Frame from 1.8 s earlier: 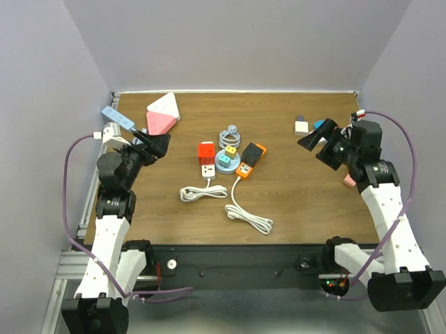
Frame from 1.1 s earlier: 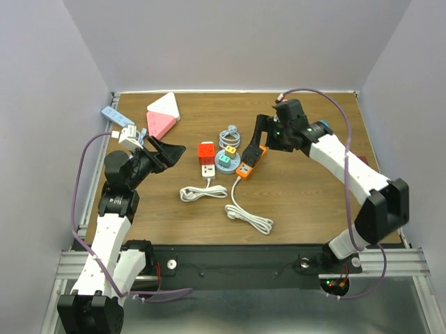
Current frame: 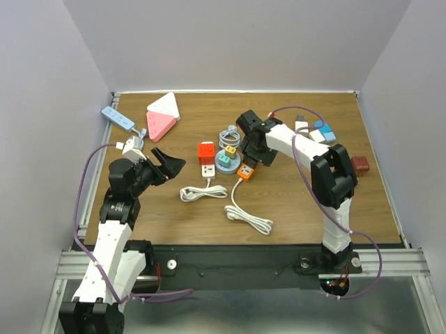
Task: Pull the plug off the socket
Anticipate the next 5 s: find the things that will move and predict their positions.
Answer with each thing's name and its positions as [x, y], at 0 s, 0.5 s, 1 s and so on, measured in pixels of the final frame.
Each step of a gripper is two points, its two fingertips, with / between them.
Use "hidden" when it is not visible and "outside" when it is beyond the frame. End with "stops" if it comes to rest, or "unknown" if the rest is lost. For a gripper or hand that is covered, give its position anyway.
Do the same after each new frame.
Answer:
orange power strip: [252, 163] [259, 171] [255, 163] [253, 163] [255, 163] [261, 161] [265, 161] [266, 162] [269, 160] [266, 162] [256, 160]
black cube plug: [252, 156] [261, 164] [259, 159] [257, 160] [260, 160] [266, 159] [270, 159] [272, 160] [275, 159] [272, 160] [284, 147]
round blue socket with teal and yellow plugs: [227, 161] [227, 161] [227, 161] [227, 161] hidden hidden hidden hidden hidden hidden [213, 148]
robot's left gripper: [169, 167]/[184, 161] [190, 175]/[206, 173] [226, 178]/[243, 181] [236, 174]/[254, 177] [242, 173]/[249, 173] [252, 172]/[258, 173] [254, 175]/[261, 175] [258, 173]/[264, 173] [262, 172]/[268, 172] [257, 176]/[263, 177] [260, 165]/[266, 166]
robot's right gripper: [248, 154]/[265, 163] [254, 164]/[267, 172] [250, 157]/[262, 164] [246, 160]/[258, 167] [244, 158]/[256, 165] [255, 157]/[267, 165] [259, 161]/[271, 169] [263, 160]/[275, 167] [266, 161]/[279, 166] [264, 164]/[277, 170] [269, 151]/[283, 157]

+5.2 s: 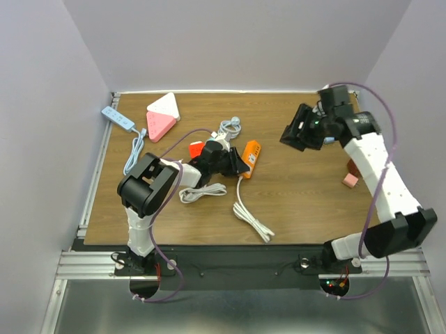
orange power strip: [249, 159] [249, 155] [249, 152] [249, 145] [208, 105] [141, 93] [140, 122] [138, 128] [134, 128] stops
black cube plug: [293, 138] [306, 144] [318, 149] [330, 156] [331, 154] [331, 154] hidden [331, 154] stops
white power strip: [201, 160] [200, 160] [198, 160] [197, 159] stops
round blue socket with teal and yellow plugs: [213, 148] [209, 137] [204, 126] [200, 117] stops
robot's left gripper: [241, 170]/[247, 169] [237, 168]/[243, 167] [237, 174]/[244, 173] [239, 156]/[246, 156] [202, 121]/[209, 120] [141, 108]/[149, 104] [138, 135]/[146, 132] [133, 134]/[149, 128] [127, 131]/[146, 121] [138, 145]/[156, 135] [150, 154]/[167, 145]
robot's right gripper: [281, 137]/[295, 144] [289, 148]/[303, 155] [314, 160]/[328, 166] [327, 151]/[345, 159] [321, 142]/[341, 152] [307, 140]/[328, 151] [250, 143]/[271, 145] [200, 152]/[221, 147] [186, 148]/[207, 143] [181, 156]/[201, 149] [190, 155]/[204, 152]

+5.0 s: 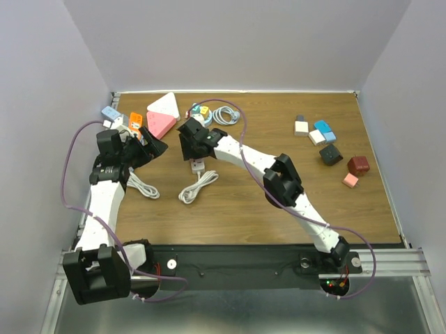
white power strip: [196, 155] [241, 153] [242, 156] [239, 159] [237, 162] [236, 165] [234, 166] [237, 163] stops
red cube plug: hidden [244, 146] [244, 152] [243, 157] [242, 160] [241, 163] [240, 163] [244, 161] stops
robot's left gripper: [151, 154]/[167, 145] [189, 165]/[205, 162] [220, 172]/[237, 171] [230, 172]/[239, 172] [232, 173]/[238, 173] [230, 175]/[236, 175] [228, 176]/[235, 175] [232, 174]/[238, 173] stops
robot's right gripper: [190, 155]/[204, 152] [232, 151]/[246, 156] [234, 162]/[247, 169] [231, 161]/[244, 169] [228, 159]/[245, 169] [236, 160]/[250, 168] [236, 160]/[249, 168] [238, 159]/[251, 166] [233, 153]/[249, 162] [232, 154]/[244, 162] [232, 154]/[243, 162]

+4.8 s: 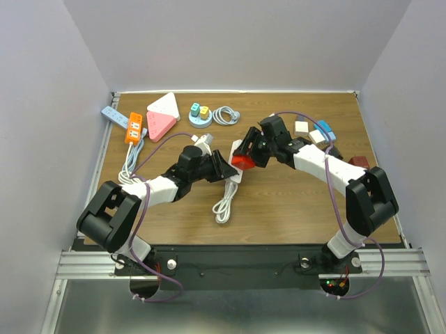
white power strip: [237, 161] [239, 162] [242, 163] [247, 160] [247, 159] [247, 159] [245, 159] [240, 159] [239, 163] [246, 156] [247, 156]
red cube plug: [243, 159] [246, 161] [248, 162] [255, 160] [255, 160] [255, 162] [254, 162] [249, 158] [247, 160] [254, 156] [255, 156]
robot's left gripper: [231, 173]/[237, 171] [234, 173]/[239, 172] [236, 174]/[242, 173] [241, 170]/[246, 170] [239, 169]/[244, 169] [238, 169]/[243, 170] [236, 169]/[241, 170] [233, 168]/[239, 167] [234, 173]/[240, 170] [235, 165]/[241, 164] [236, 164]/[242, 163]
robot's right gripper: [232, 154]/[244, 161] [232, 155]/[244, 162] [238, 156]/[249, 164] [246, 155]/[256, 164] [246, 157]/[256, 165] [247, 161]/[257, 168] [247, 162]/[256, 168] [243, 154]/[253, 162] [241, 154]/[252, 162] [251, 151]/[260, 161] [252, 152]/[260, 161]

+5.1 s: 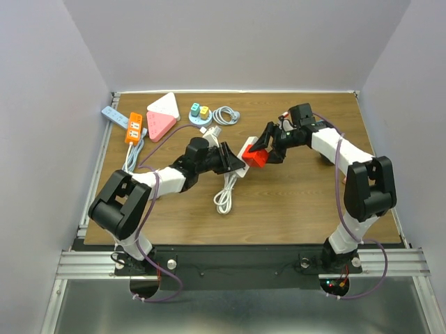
white power strip: [247, 157] [244, 160] [240, 164] [239, 163] [241, 162] [245, 159] [249, 155] [254, 153] [241, 162] [238, 167] [237, 169]
red cube plug: [255, 156] [253, 157] [249, 159] [248, 159] [249, 158] [254, 156] [259, 154] [263, 151] [250, 159] [247, 163] [246, 165]
robot's left gripper: [237, 165]/[243, 164] [239, 171]/[245, 168] [235, 175]/[241, 172] [237, 173]/[243, 169] [237, 172]/[242, 168] [240, 162]/[245, 160] [244, 166]/[249, 164] [219, 161]/[232, 154] [225, 149]/[240, 146] [230, 152]/[245, 151] [235, 151]/[241, 150]
robot's right gripper: [252, 152]/[261, 161] [248, 153]/[258, 161] [246, 150]/[258, 158] [239, 152]/[252, 162] [240, 156]/[251, 164] [248, 148]/[258, 156] [251, 152]/[261, 159] [254, 152]/[265, 156] [243, 162]/[252, 164] [239, 167]/[249, 168] [238, 167]/[248, 168]

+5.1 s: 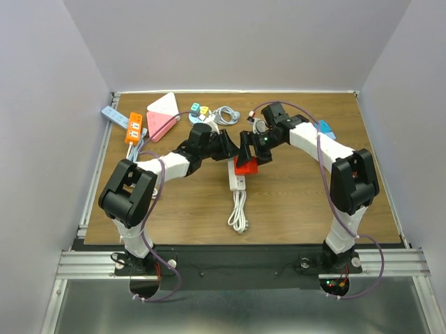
white power strip: [236, 169] [234, 170] [235, 171] [231, 173] [231, 173] [235, 172] [237, 171] [225, 180] [219, 177] [195, 166] [176, 163]
red cube plug: [245, 165] [241, 166] [241, 166] [236, 167] [236, 167] [240, 165] [256, 150] [284, 129] [302, 144] [315, 158] [320, 148]
robot's left gripper: [235, 153]/[241, 151] [230, 156]/[235, 153] [230, 157]/[234, 153] [225, 159]/[229, 155] [225, 159]/[229, 155] [226, 160]/[231, 157] [230, 153]/[235, 150] [219, 167]/[224, 164] [217, 163]/[222, 160] [190, 152]/[196, 149] [171, 152]/[177, 148]
robot's right gripper: [237, 166]/[250, 167] [232, 165]/[248, 166] [229, 162]/[240, 163] [226, 163]/[239, 164] [226, 172]/[237, 172] [234, 170]/[245, 170] [243, 159]/[254, 160] [270, 127]/[282, 129] [296, 145]/[311, 149] [311, 156]/[325, 161] [314, 146]/[327, 152]

